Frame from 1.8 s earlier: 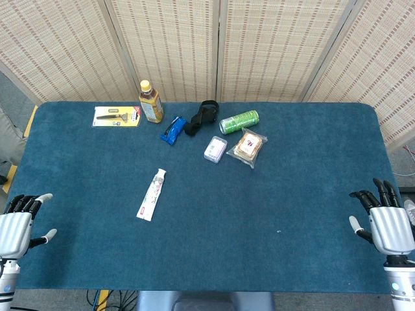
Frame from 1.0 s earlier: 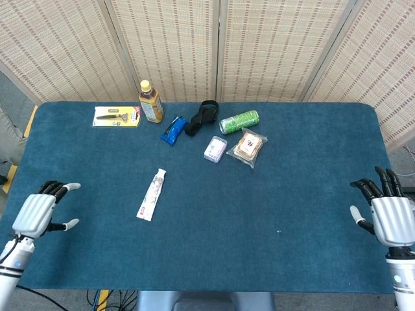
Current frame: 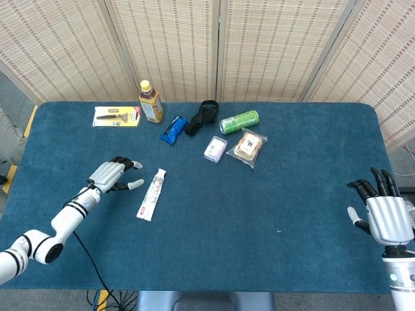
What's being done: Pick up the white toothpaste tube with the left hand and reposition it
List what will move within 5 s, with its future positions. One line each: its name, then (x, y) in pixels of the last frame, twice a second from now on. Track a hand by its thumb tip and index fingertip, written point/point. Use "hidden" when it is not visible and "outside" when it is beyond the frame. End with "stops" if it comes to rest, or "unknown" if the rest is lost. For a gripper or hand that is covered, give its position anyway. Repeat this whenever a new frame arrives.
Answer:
left robot hand: (143, 181)/(141, 167) (158, 185)/(157, 171) (168, 196)/(170, 181) (160, 210)/(174, 182) (158, 213)/(175, 179) (158, 211)/(174, 178) (150, 209)/(166, 176) (144, 200)/(157, 167) (149, 200)/(158, 179) (153, 201)/(159, 187) (154, 201)/(158, 189)
right robot hand: (350, 207)/(347, 185) (353, 208)/(351, 186) (354, 209)/(353, 187) (352, 210)/(351, 188) (355, 212)/(353, 190) (354, 213)/(353, 190) (355, 214)/(354, 191) (355, 214)/(354, 192) (356, 215)/(356, 192) (359, 216)/(359, 193) (361, 217)/(361, 193)

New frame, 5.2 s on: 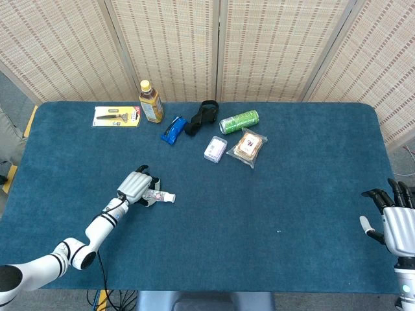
white toothpaste tube: (149, 194) (144, 193) (145, 192) (158, 198) (169, 201) (174, 203) (175, 203) (173, 203) stops
left robot hand: (155, 200)/(158, 190) (149, 195)/(150, 185) (151, 193)/(152, 183) (164, 198)/(165, 187) (175, 202)/(177, 190) (181, 203)/(184, 190) (182, 203)/(184, 190) (182, 203)/(183, 190) stops
right robot hand: (361, 217)/(362, 194) (334, 210)/(330, 189) (286, 205)/(274, 189) (249, 207)/(233, 194) (230, 206)/(215, 196) (214, 203)/(204, 198) (203, 199)/(197, 196) (200, 195)/(196, 193) (202, 191)/(199, 189) (204, 187)/(202, 186) (206, 186)/(205, 184)

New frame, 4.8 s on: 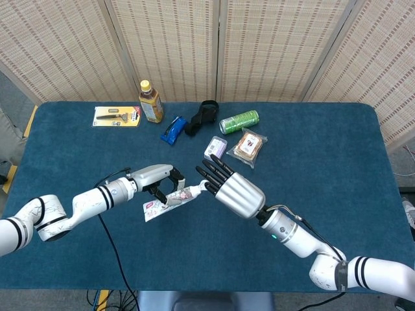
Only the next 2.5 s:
white toothpaste tube: (171, 201) (172, 201) (159, 199) (151, 197) (152, 197) (154, 198)
left robot hand: (180, 201)/(180, 189) (180, 201)/(181, 188) (165, 201)/(166, 189) (147, 197)/(154, 185) (127, 188)/(140, 169) (115, 182)/(127, 157)
right robot hand: (206, 186)/(205, 185) (207, 186)/(206, 184) (237, 181)/(229, 173) (264, 178)/(251, 164) (285, 176)/(273, 159) (299, 174)/(290, 158)

